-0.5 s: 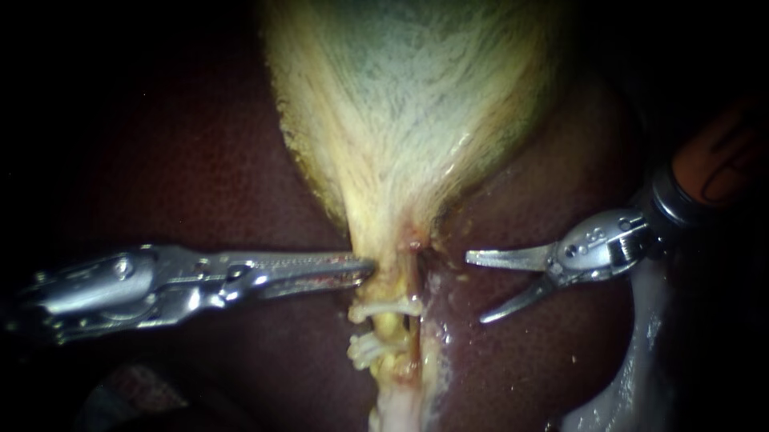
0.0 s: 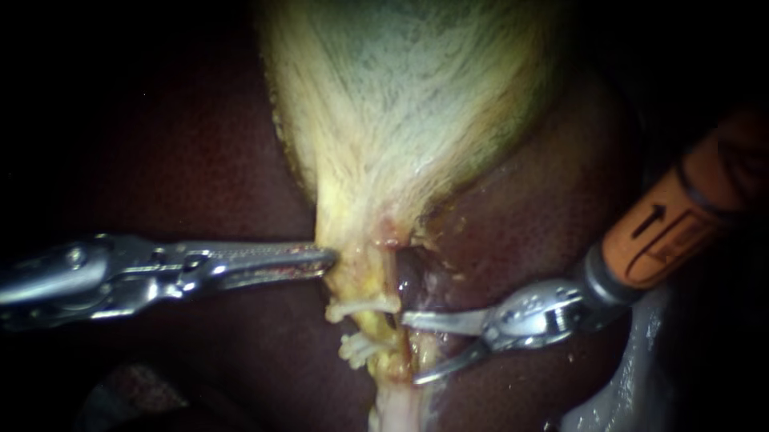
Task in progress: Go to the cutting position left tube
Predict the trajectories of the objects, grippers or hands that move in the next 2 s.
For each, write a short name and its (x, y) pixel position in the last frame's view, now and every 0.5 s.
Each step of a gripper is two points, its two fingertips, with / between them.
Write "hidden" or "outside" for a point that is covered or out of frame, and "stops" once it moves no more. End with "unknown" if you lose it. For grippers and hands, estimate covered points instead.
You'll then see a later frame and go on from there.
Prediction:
right gripper: (404, 319)/(415, 382) (388, 315)/(399, 375) (372, 313)/(381, 371) (356, 319)/(351, 376) (341, 324)/(321, 381)

